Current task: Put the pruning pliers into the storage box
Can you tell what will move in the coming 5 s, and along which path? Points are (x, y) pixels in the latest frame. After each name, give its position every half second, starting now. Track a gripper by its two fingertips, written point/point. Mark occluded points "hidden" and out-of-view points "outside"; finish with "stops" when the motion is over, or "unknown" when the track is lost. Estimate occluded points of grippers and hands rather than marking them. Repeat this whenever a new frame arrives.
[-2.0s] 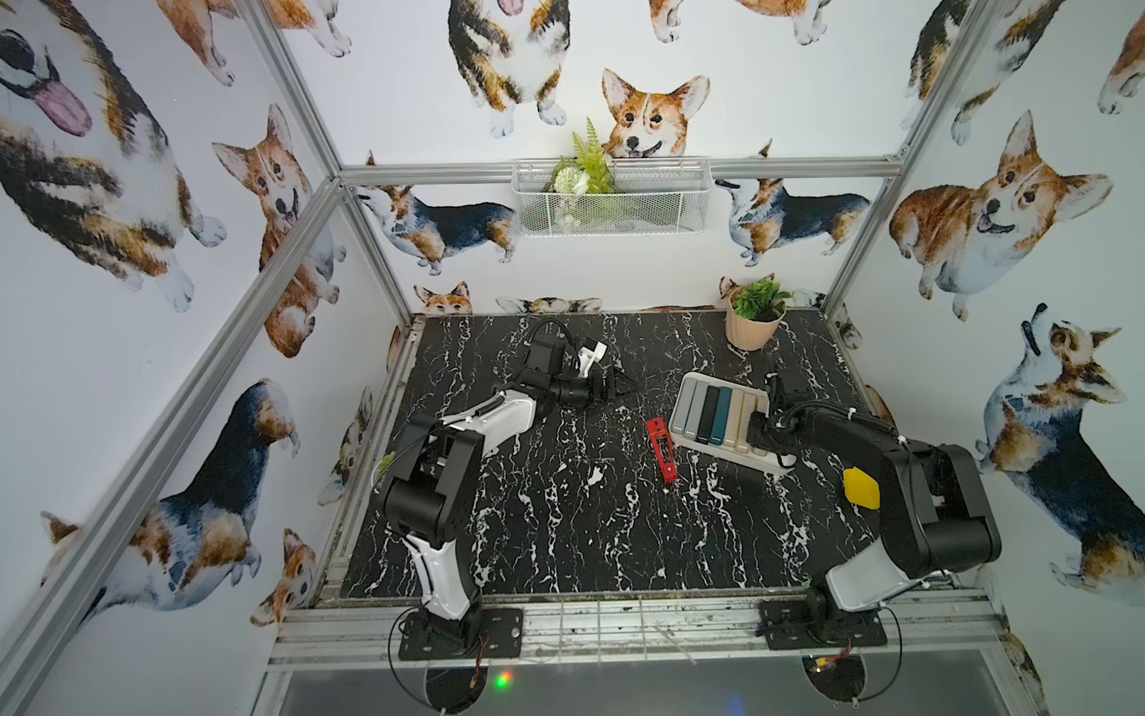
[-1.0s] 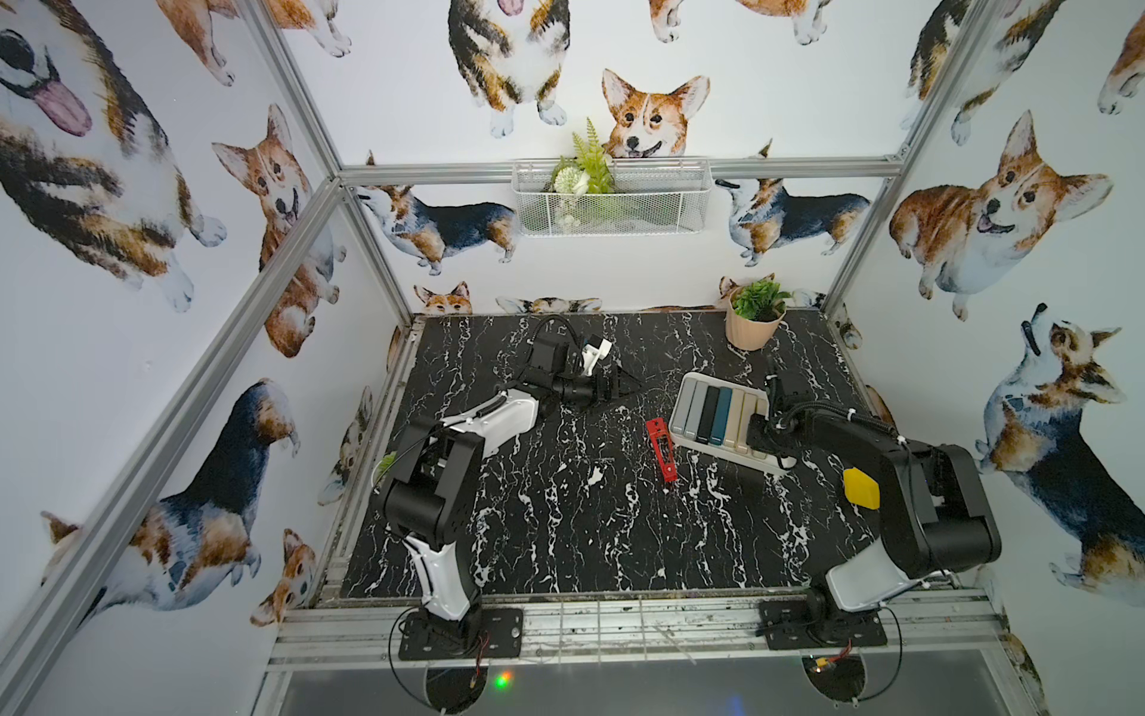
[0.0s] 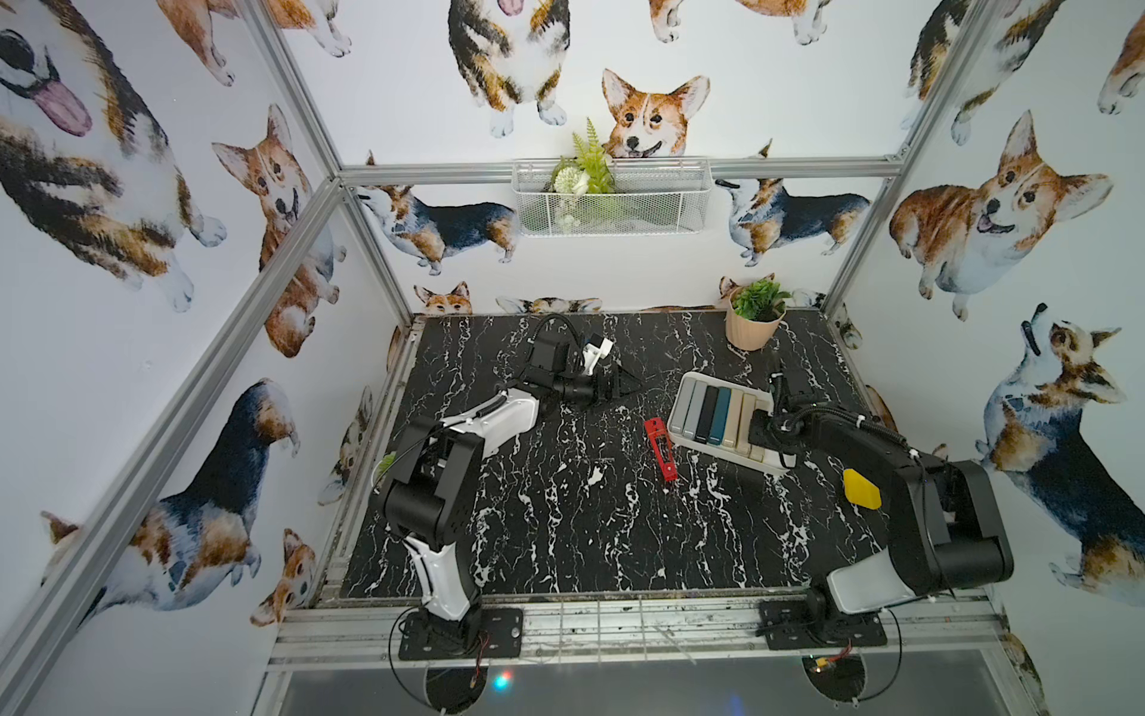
left gripper: (642, 388)/(642, 383) (644, 389)/(644, 383) (644, 390)/(644, 384) (644, 391)/(644, 385) (643, 396)/(643, 391) (642, 402)/(642, 397) (641, 406)/(641, 400) stops
right gripper: (750, 430)/(764, 433) (760, 426)/(774, 430) (756, 431)/(770, 434) (752, 433)/(766, 437) (738, 433)/(752, 436) (723, 433)/(737, 435) (681, 433)/(696, 433) (662, 439)/(680, 438) (656, 444)/(674, 443) stops

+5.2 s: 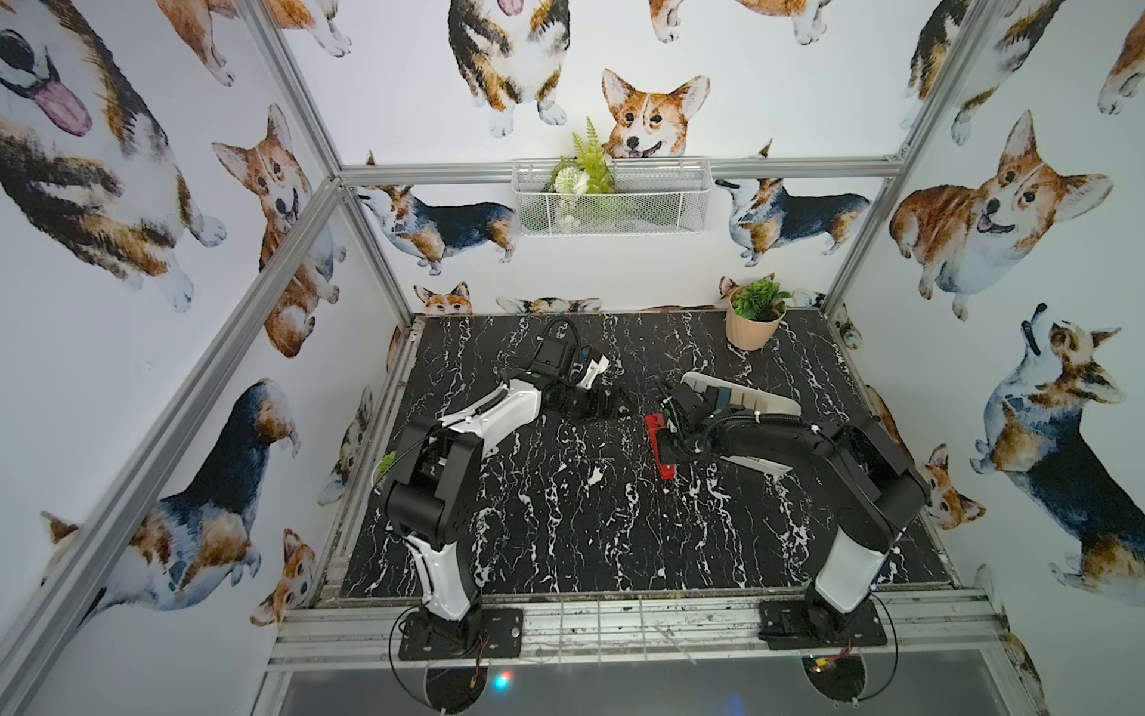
red pruning pliers: (662, 446) (662, 437) (673, 426) (709, 421) (738, 421) (759, 425) (770, 429) stops
right gripper: (658, 446)/(669, 446) (658, 437)/(669, 437) (669, 428)/(680, 428) (705, 422)/(716, 424) (733, 423)/(744, 425) (755, 426)/(766, 428) (766, 429)/(777, 430) stops

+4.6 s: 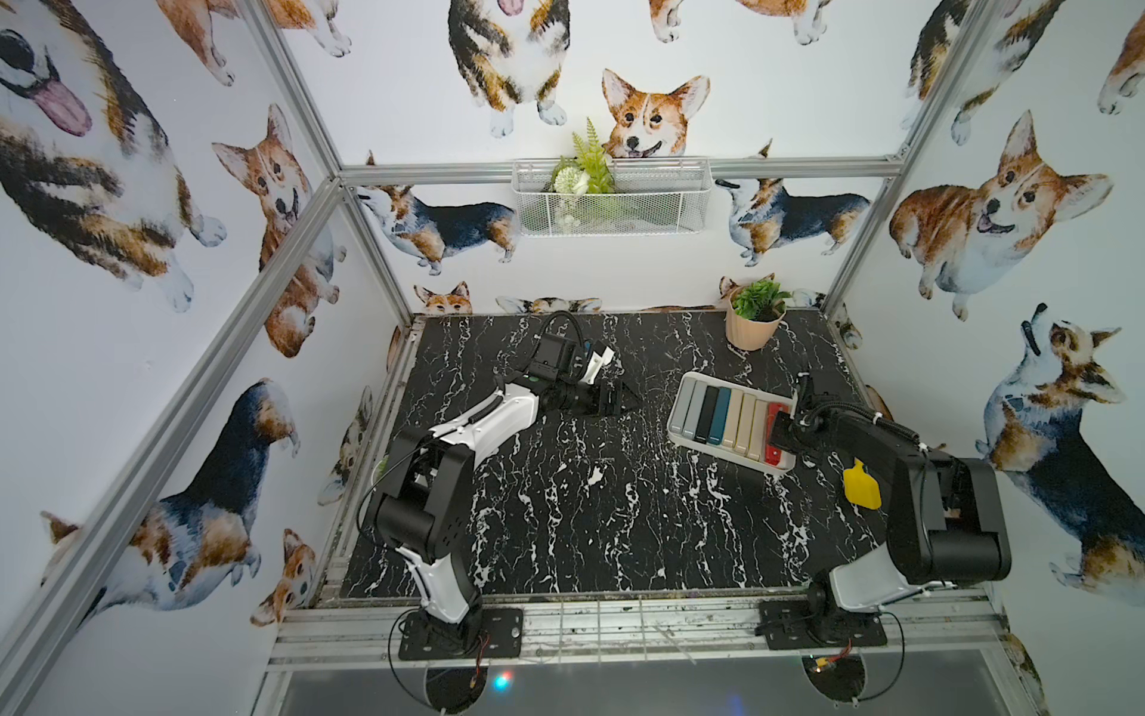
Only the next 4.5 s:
left gripper: (642, 405)/(642, 399) (642, 405)/(642, 399) (642, 405)/(642, 399) (642, 405)/(642, 399) (641, 405)/(641, 399) (612, 405)/(612, 399) (558, 414)/(556, 410) (506, 427)/(503, 424) (507, 438)/(504, 435) (508, 446)/(504, 444)
right gripper: (771, 433)/(782, 435) (769, 433)/(780, 435) (768, 433)/(781, 435) (770, 429)/(784, 431) (761, 415)/(770, 409) (754, 420)/(761, 411) (761, 433)/(771, 424) (771, 443)/(783, 434) (768, 432)/(780, 424) (766, 424)/(778, 417)

